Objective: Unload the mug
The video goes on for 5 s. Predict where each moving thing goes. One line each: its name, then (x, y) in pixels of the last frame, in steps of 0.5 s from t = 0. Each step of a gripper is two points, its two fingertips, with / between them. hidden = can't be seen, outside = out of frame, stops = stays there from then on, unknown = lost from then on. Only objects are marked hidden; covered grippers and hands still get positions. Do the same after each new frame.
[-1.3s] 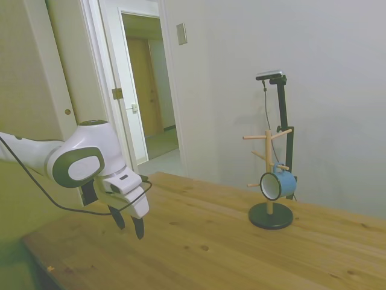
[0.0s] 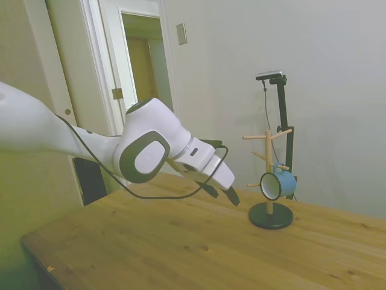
blue enamel mug: (278, 183) (278, 183) (278, 183) (278, 183) (278, 183) (279, 183) (282, 184) (285, 183) (289, 183) (255, 189) (212, 198)
gripper: (236, 203)/(217, 196) (278, 197)/(258, 189) (293, 195)/(273, 187) (302, 198)/(282, 188) (305, 197)/(285, 187) (301, 194)/(288, 188) (292, 190)/(290, 188) (289, 186)/(289, 186) (292, 185)/(292, 185) (277, 198)/(277, 198) (205, 201)/(205, 201)

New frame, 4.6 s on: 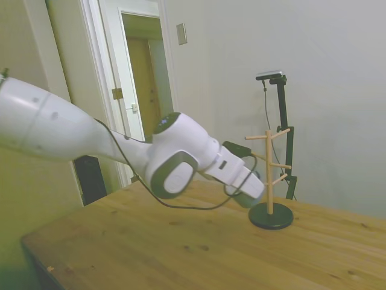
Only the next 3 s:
blue enamel mug: (247, 191) (204, 200) (200, 206) (201, 212) (201, 214) stops
gripper: (257, 197)/(257, 197) (203, 204)/(203, 204) (210, 210)/(210, 210) (210, 217)/(210, 217) (210, 220)/(210, 220) (210, 221)/(210, 221) (214, 218)/(209, 215)

